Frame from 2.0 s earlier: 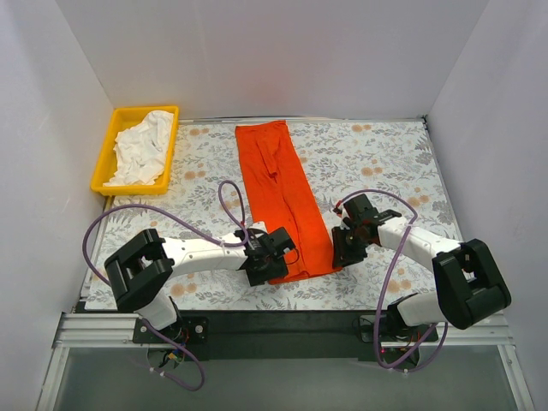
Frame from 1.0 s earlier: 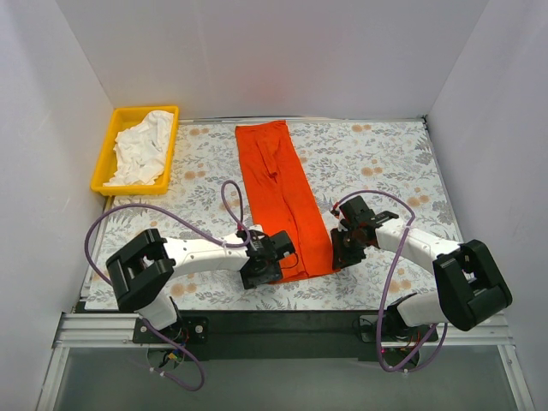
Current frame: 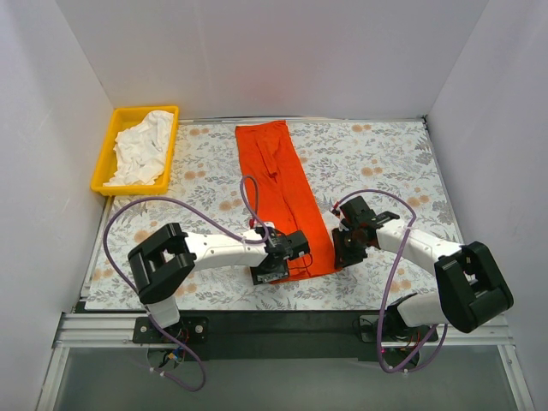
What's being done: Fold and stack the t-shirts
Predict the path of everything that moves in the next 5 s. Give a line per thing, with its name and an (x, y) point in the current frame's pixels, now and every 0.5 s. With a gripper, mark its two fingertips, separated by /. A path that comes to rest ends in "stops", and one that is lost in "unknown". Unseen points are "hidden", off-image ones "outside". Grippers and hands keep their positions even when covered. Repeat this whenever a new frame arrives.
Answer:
orange t-shirt: (283, 205) (283, 205) (285, 223) (280, 217) (276, 203) stops
robot's left gripper: (261, 282)/(277, 278) (273, 281)/(276, 280) (267, 304)/(271, 303) (260, 277)/(263, 276) (246, 224)/(249, 222) (246, 213)/(250, 212) (246, 213)/(249, 212) (238, 206)/(254, 201) (266, 240)/(271, 238) (266, 249)/(271, 248) (266, 251)/(270, 250)
robot's right gripper: (336, 266)/(341, 266) (339, 267)/(341, 266) (342, 287)/(342, 287) (331, 257)/(331, 257) (316, 207)/(317, 206) (314, 198)/(314, 198) (312, 198)/(312, 198) (305, 196)/(312, 193) (294, 210)/(299, 209) (291, 215)/(295, 214) (286, 183)/(291, 182)

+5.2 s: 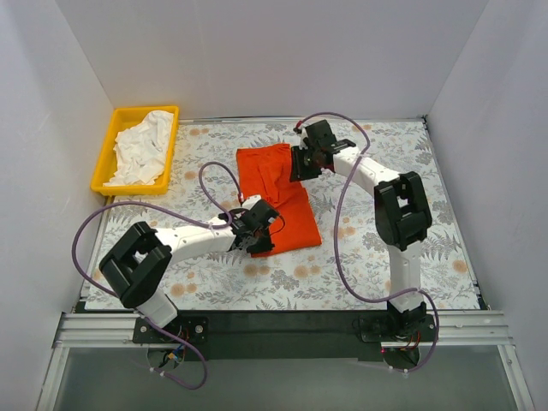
robot's left gripper: (264, 249)/(270, 248) (263, 229)/(270, 227) (261, 219)/(268, 218) (257, 206)/(263, 205) (253, 186)/(260, 184) (249, 199)/(254, 197) (246, 203)/(251, 201) (262, 221)/(270, 217) (257, 250)/(260, 248) (254, 254)/(256, 252) (250, 255)/(253, 254)
robot's right gripper: (290, 181)/(296, 180) (297, 221)/(302, 221) (300, 240)/(305, 240) (301, 241)/(305, 241) (296, 218)/(301, 218) (295, 185)/(299, 186) (306, 193)/(309, 194) (288, 213)/(291, 213) (278, 244)/(278, 244) (290, 245)/(290, 245) (321, 239)/(321, 239)

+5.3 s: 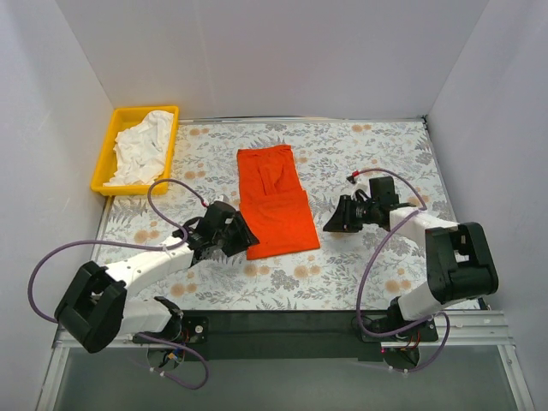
orange t-shirt: (274, 203) (274, 203) (274, 203) (274, 203) (274, 203) (274, 203) (275, 214) (280, 258) (277, 246) (274, 237) (273, 233)
robot's left gripper: (247, 248)/(258, 241) (237, 252)/(260, 241) (237, 256)/(258, 247) (239, 260)/(261, 252) (241, 259)/(260, 253) (245, 258)/(259, 255) (254, 257)/(257, 256) (260, 327)/(264, 327) (251, 278)/(255, 276) (237, 235)/(241, 233) (236, 224)/(240, 223)
robot's right gripper: (323, 228)/(327, 229) (313, 244)/(322, 243) (313, 245)/(320, 244) (313, 247)/(314, 247) (313, 247)/(313, 247) (313, 247)/(313, 247) (312, 248)/(312, 248) (335, 309)/(335, 309) (322, 258)/(322, 258) (303, 211)/(304, 211) (300, 205)/(300, 205)

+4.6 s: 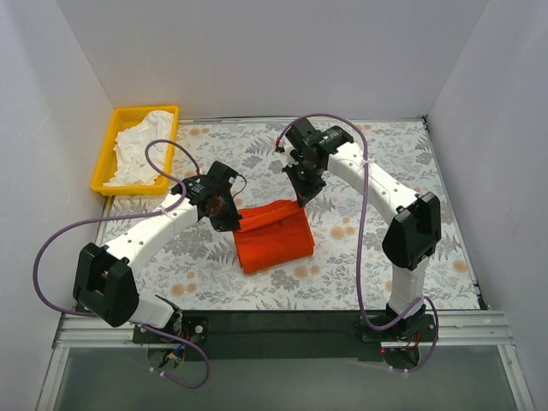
robot's left gripper: (235, 229)/(239, 228) (236, 224)/(240, 223) (227, 224)/(246, 215) (238, 216)/(249, 212) (245, 210)/(256, 206) (239, 197)/(247, 192) (234, 204)/(240, 199) (249, 205)/(260, 198) (251, 250)/(253, 248) (241, 237)/(246, 232) (217, 235)/(232, 223)
robot's right gripper: (301, 205)/(301, 205) (299, 205)/(299, 205) (296, 203)/(303, 200) (285, 205)/(291, 201) (288, 198)/(293, 198) (279, 185)/(283, 185) (291, 195)/(294, 196) (280, 207)/(284, 207) (281, 243)/(283, 244) (272, 232)/(274, 232) (258, 249)/(261, 249)

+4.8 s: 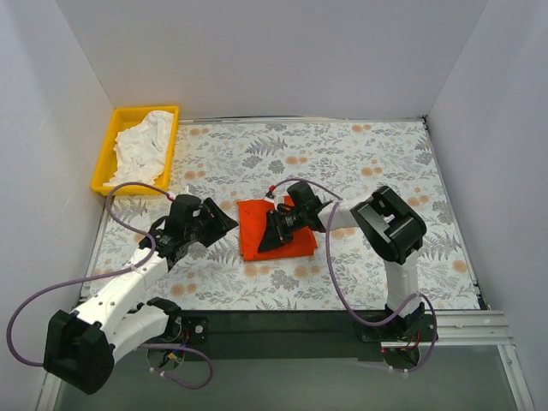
orange t-shirt: (276, 228) (276, 228) (276, 227) (287, 224) (331, 208) (357, 198) (359, 198) (359, 197) (369, 188) (384, 165) (393, 141)
robot's left gripper: (225, 232)/(237, 223) (197, 235)/(217, 219) (167, 227)/(192, 210) (170, 226)/(195, 210) (177, 222)/(203, 208) (182, 221)/(208, 210) (183, 225)/(208, 216) (179, 225)/(204, 218) (181, 225)/(204, 215) (185, 223)/(208, 208) (191, 219)/(214, 202)
robot's right gripper: (258, 249)/(260, 249) (270, 228)/(277, 226) (302, 235)/(313, 232) (305, 240)/(308, 239) (367, 206)/(367, 206) (380, 202)/(395, 208) (366, 223)/(375, 238) (366, 215)/(369, 228) (368, 215)/(368, 216) (396, 176)/(396, 176) (396, 154)/(396, 157)

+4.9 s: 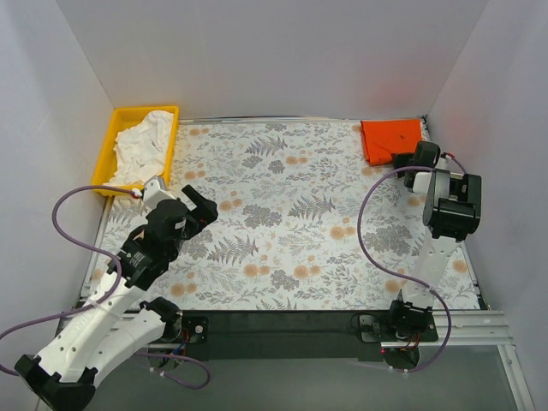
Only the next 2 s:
robot's left gripper: (191, 219)/(214, 203) (187, 218)/(210, 202) (171, 220)/(196, 206) (145, 218)/(178, 206) (117, 231)/(148, 214)
robot's right gripper: (395, 157)/(395, 157) (393, 166)/(395, 182) (403, 181)/(421, 201) (429, 214)/(473, 224) (423, 216)/(467, 219)

